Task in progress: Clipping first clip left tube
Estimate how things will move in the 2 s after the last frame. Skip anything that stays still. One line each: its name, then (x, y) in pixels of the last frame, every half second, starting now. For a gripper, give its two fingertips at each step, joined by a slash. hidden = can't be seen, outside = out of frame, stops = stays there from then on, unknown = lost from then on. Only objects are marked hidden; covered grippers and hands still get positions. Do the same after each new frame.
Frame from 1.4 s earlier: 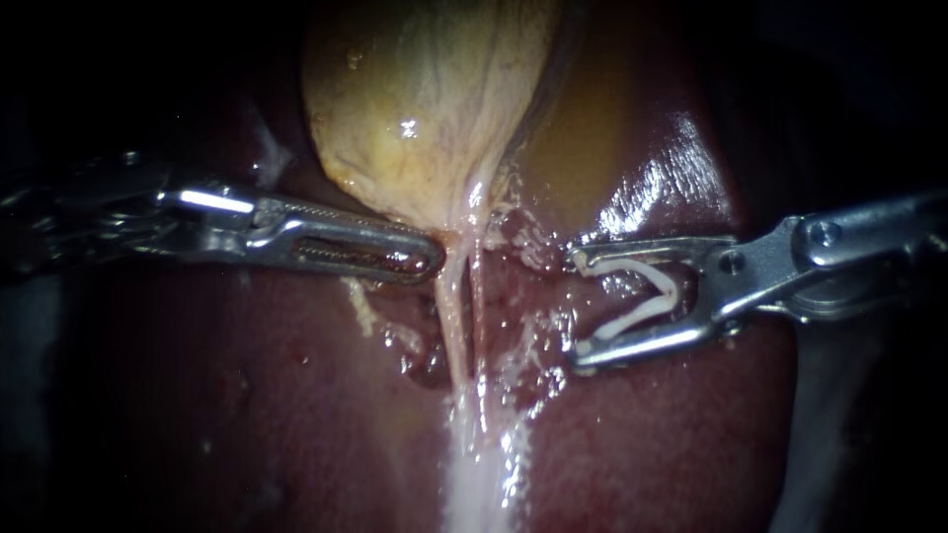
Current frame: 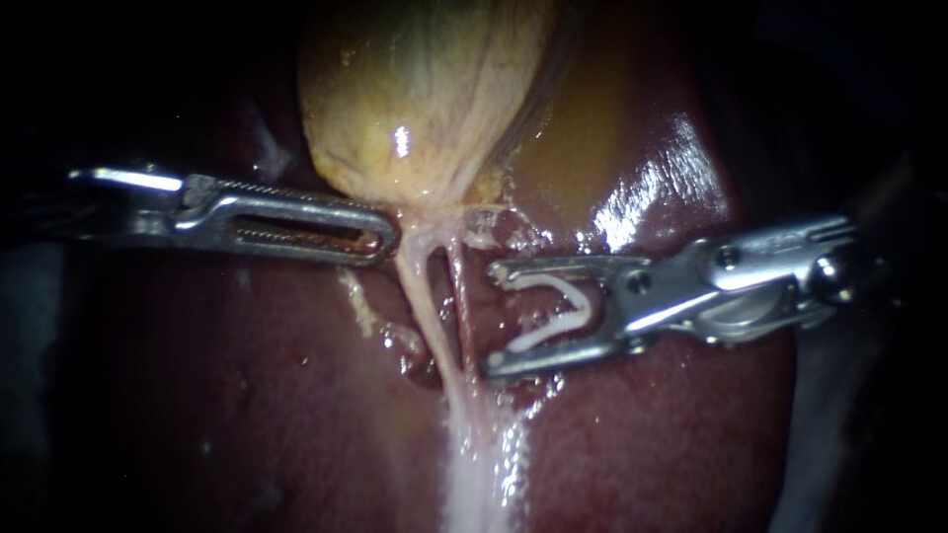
white surgical clip: (547, 311) (500, 329) (462, 367) (446, 403) (434, 401)
left gripper: (397, 231)/(394, 244) (403, 232)/(400, 246) (410, 234)/(407, 247) (415, 234)/(412, 247) (419, 234)/(416, 247)
right gripper: (492, 271)/(487, 369) (447, 289)/(435, 382) (419, 332)/(403, 420) (394, 373)/(391, 455) (376, 391)/(375, 440)

